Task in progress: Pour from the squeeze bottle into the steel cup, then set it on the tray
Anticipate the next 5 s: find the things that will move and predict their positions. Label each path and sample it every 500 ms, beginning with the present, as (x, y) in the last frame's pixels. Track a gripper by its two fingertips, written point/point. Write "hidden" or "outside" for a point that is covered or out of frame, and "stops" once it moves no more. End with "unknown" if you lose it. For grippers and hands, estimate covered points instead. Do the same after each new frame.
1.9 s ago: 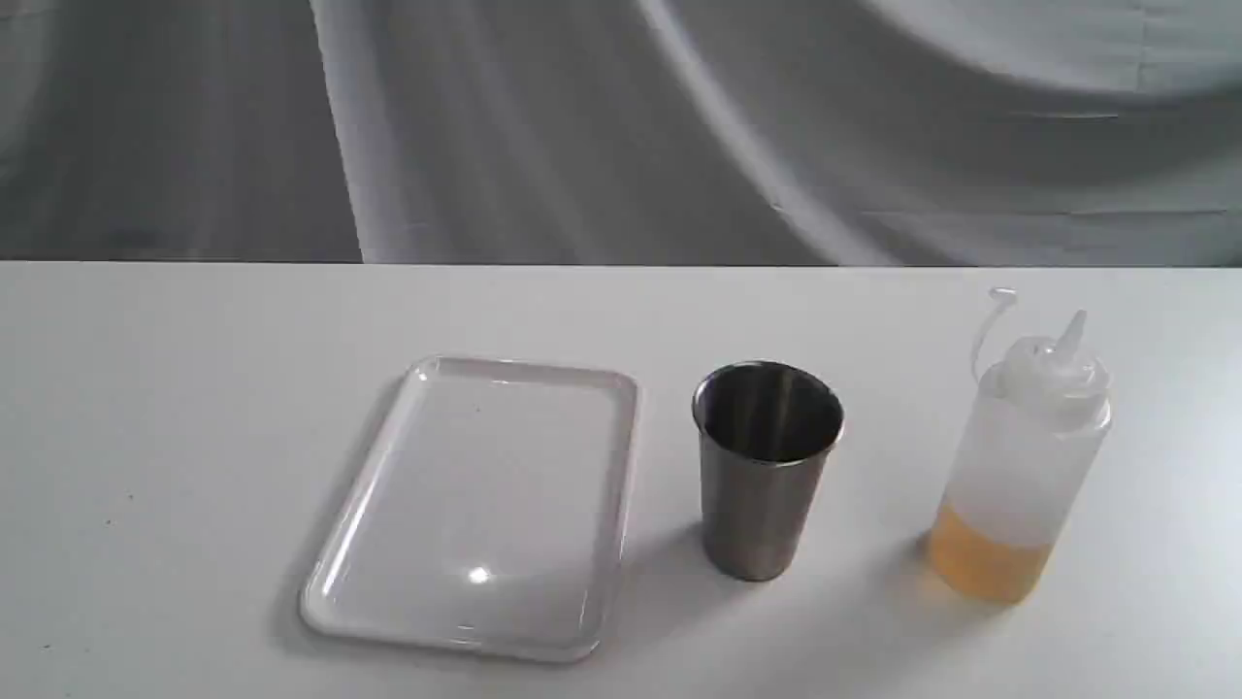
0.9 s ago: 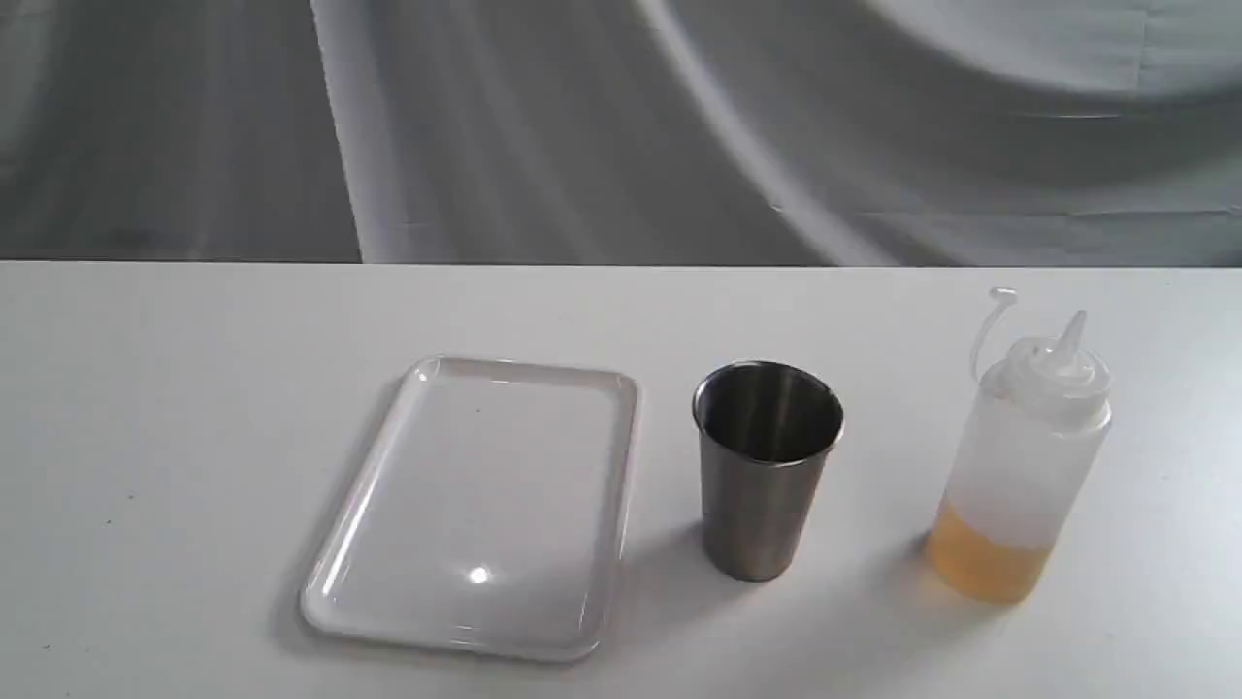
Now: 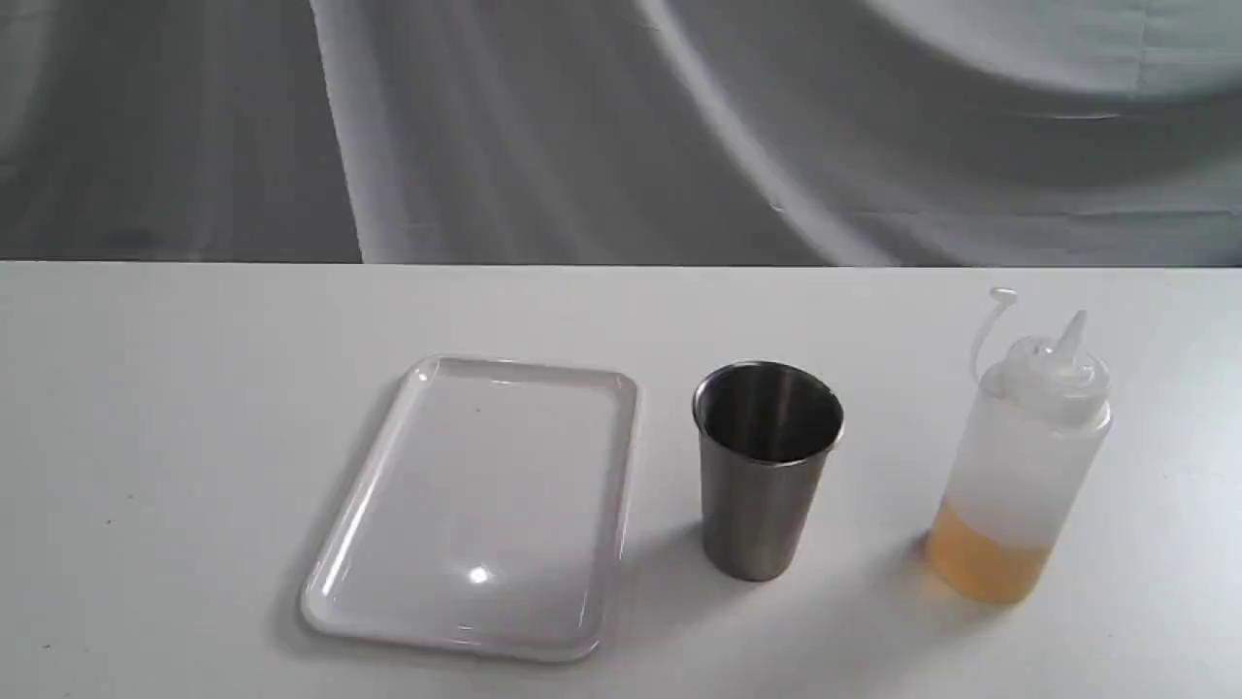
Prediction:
robot's right gripper: outside outside outside outside outside outside outside outside outside outside (1129, 378)/(1129, 378)

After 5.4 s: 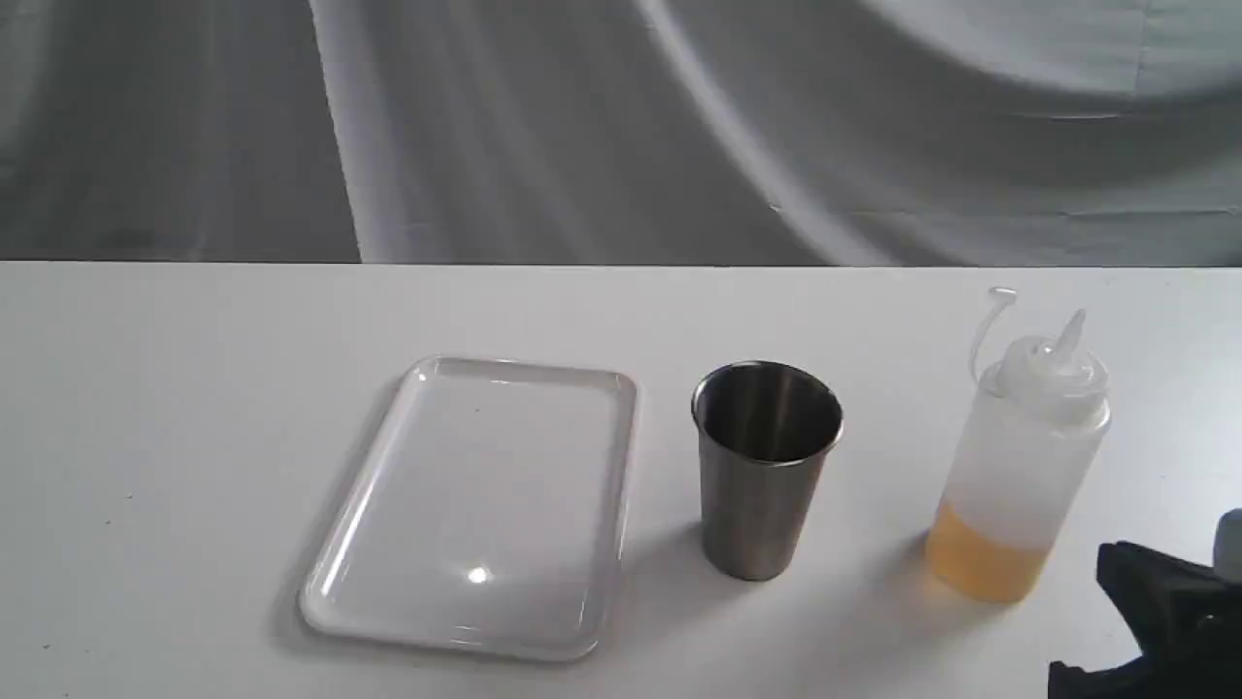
robot's right gripper: (1122, 547)/(1122, 547) (1090, 561)/(1090, 561) (1110, 593)/(1110, 593) (1102, 601)/(1120, 600) (1029, 593)/(1194, 586) (1000, 575)/(1159, 559) (989, 572)/(1169, 555) (978, 591)/(1159, 573) (962, 610)/(1140, 590) (977, 625)/(1158, 620) (988, 616)/(1168, 629)

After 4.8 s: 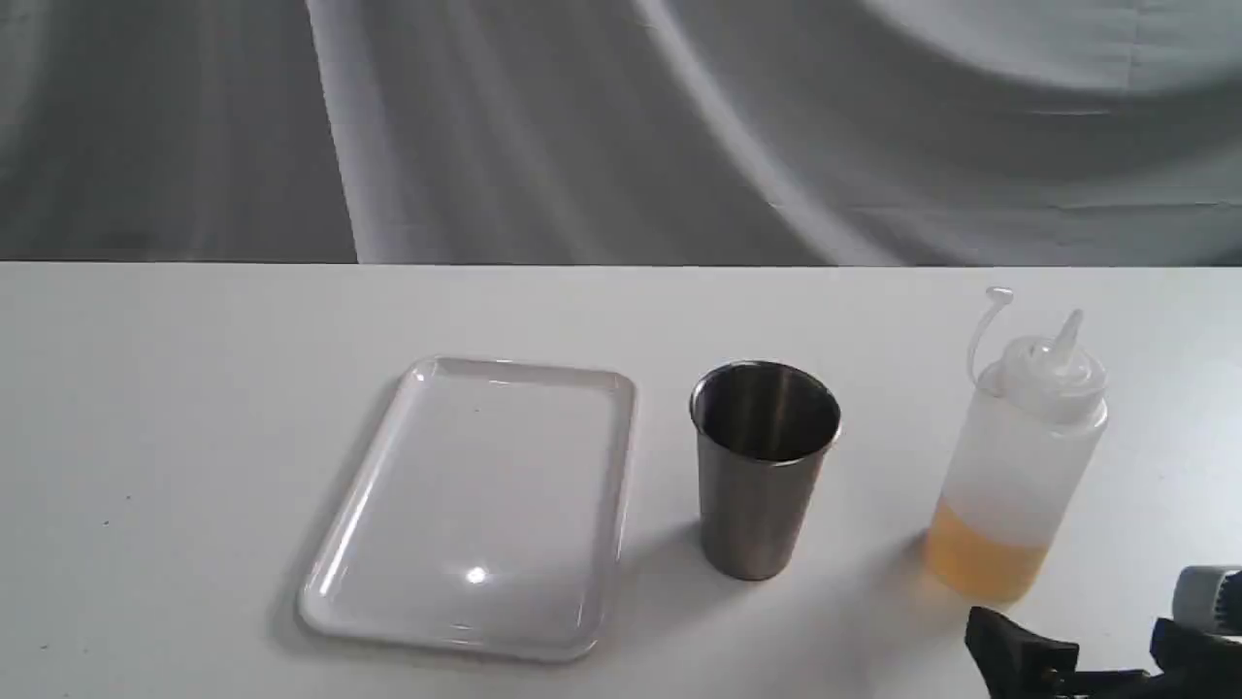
robot's right gripper: (982, 619)/(1161, 628) (988, 616)/(1169, 629) (989, 616)/(1169, 629) (989, 616)/(1169, 629) (991, 615)/(1173, 630) (992, 614)/(1174, 630) (989, 602)/(1169, 615) (971, 553)/(1149, 561) (984, 542)/(1171, 534) (933, 534)/(1104, 521) (945, 535)/(1115, 525)

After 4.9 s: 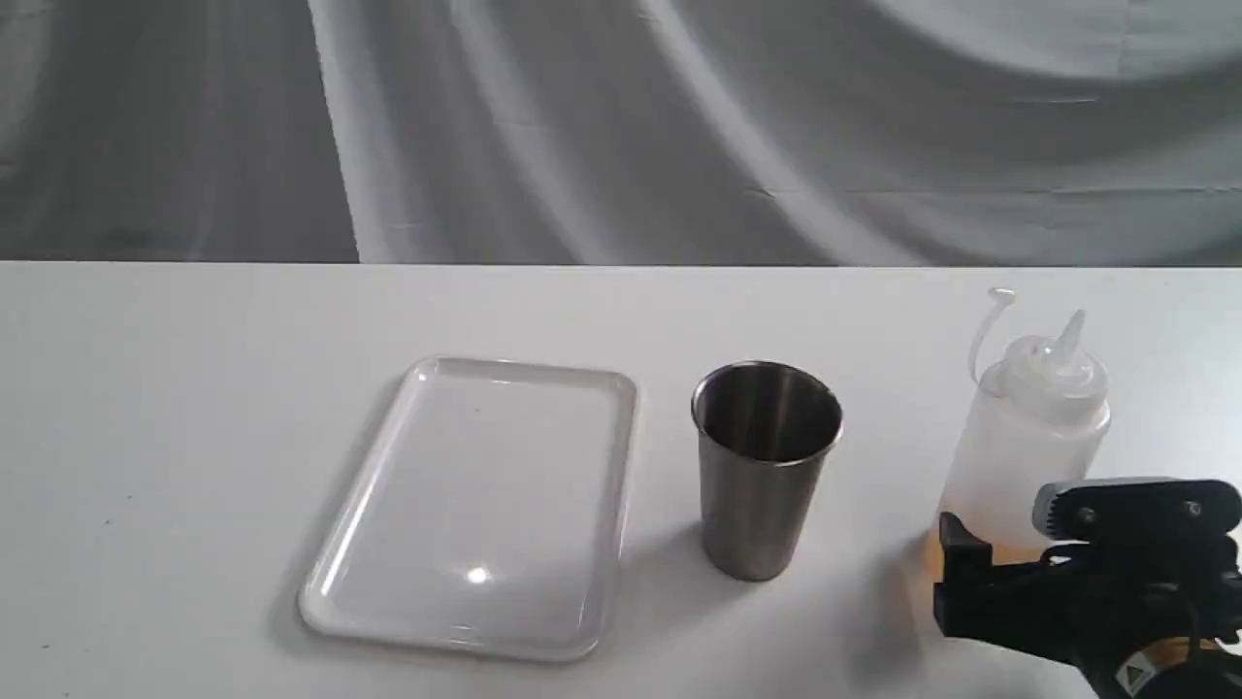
translucent squeeze bottle with amber liquid: (1019, 466) (1019, 466) (1015, 466) (997, 450) (1009, 464) (1079, 344) (1056, 309) (1032, 274) (1064, 216) (1096, 157) (1131, 198)
robot's right gripper: (949, 527)/(1121, 518) (912, 484)/(1074, 475) (939, 469)/(1103, 464) (929, 438)/(1032, 429) (940, 446)/(1046, 438) (988, 339)/(1111, 316) (987, 327)/(1107, 268) (948, 313)/(1053, 241) (972, 204)/(1099, 158) (1001, 153)/(1136, 99) (1007, 242)/(1123, 152)

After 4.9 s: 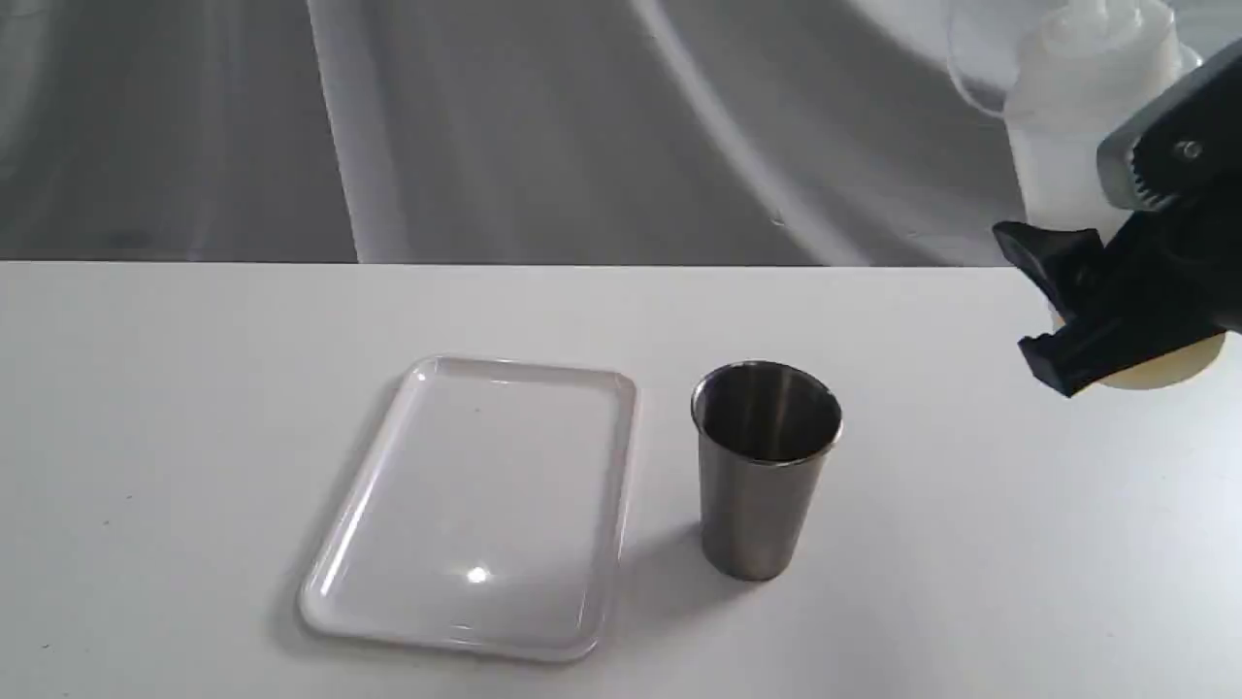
translucent squeeze bottle with amber liquid: (1122, 190) (1166, 227) (1147, 247) (1066, 232) (1037, 240) (1025, 254) (1022, 256) (1018, 257) (1015, 252) (1007, 227) (1008, 227)
robot's right gripper: (1013, 229)/(1134, 142) (1070, 252)/(1201, 187) (1067, 291)/(1182, 211) (1002, 280)/(1083, 182) (993, 296)/(1037, 188) (1006, 306)/(1017, 194) (1012, 307)/(998, 197) (1021, 305)/(988, 199) (1015, 307)/(977, 204) (1006, 275)/(972, 170) (1010, 273)/(968, 171)

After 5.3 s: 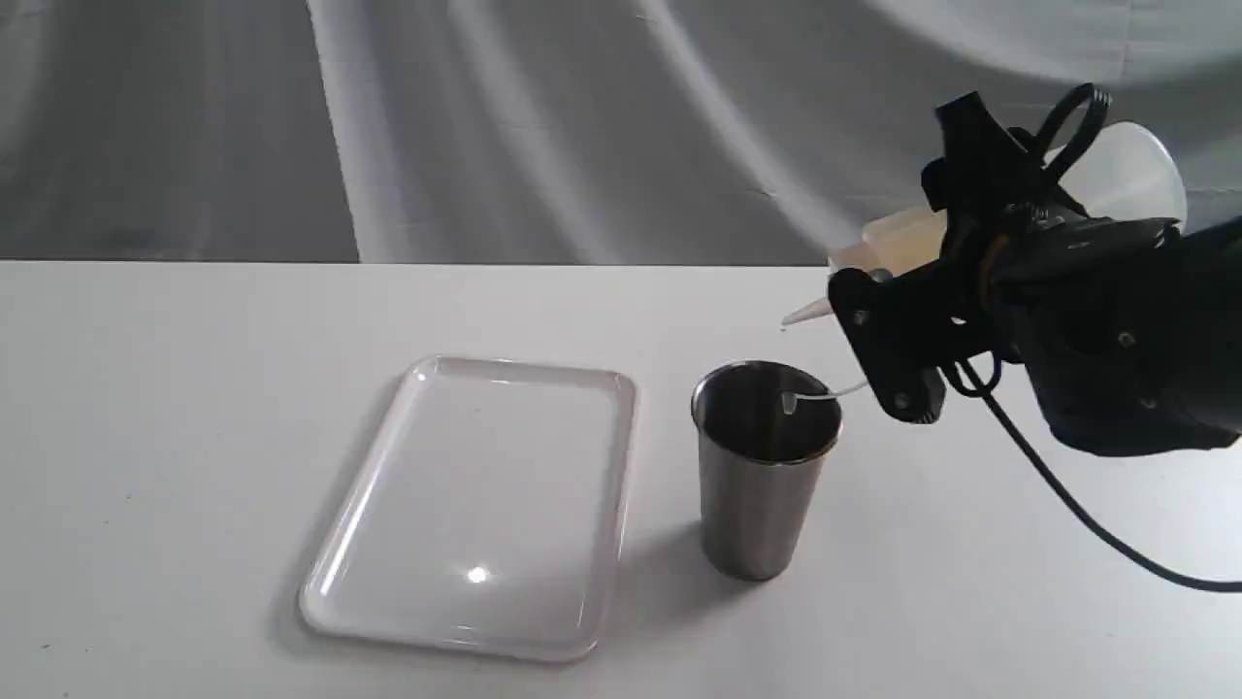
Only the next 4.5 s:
translucent squeeze bottle with amber liquid: (1009, 227) (1007, 227) (1001, 227) (990, 239) (1030, 245) (1088, 190) (1145, 136) (1044, 157) (871, 280) (577, 344)
robot's right gripper: (1011, 273)/(967, 171) (1009, 273)/(966, 172) (996, 277)/(975, 169) (961, 286)/(1004, 179) (949, 267)/(1067, 211) (1088, 137)/outside (1027, 80)/(1189, 20) (896, 167)/(1028, 85) (701, 336)/(810, 242) (457, 382)/(561, 299)

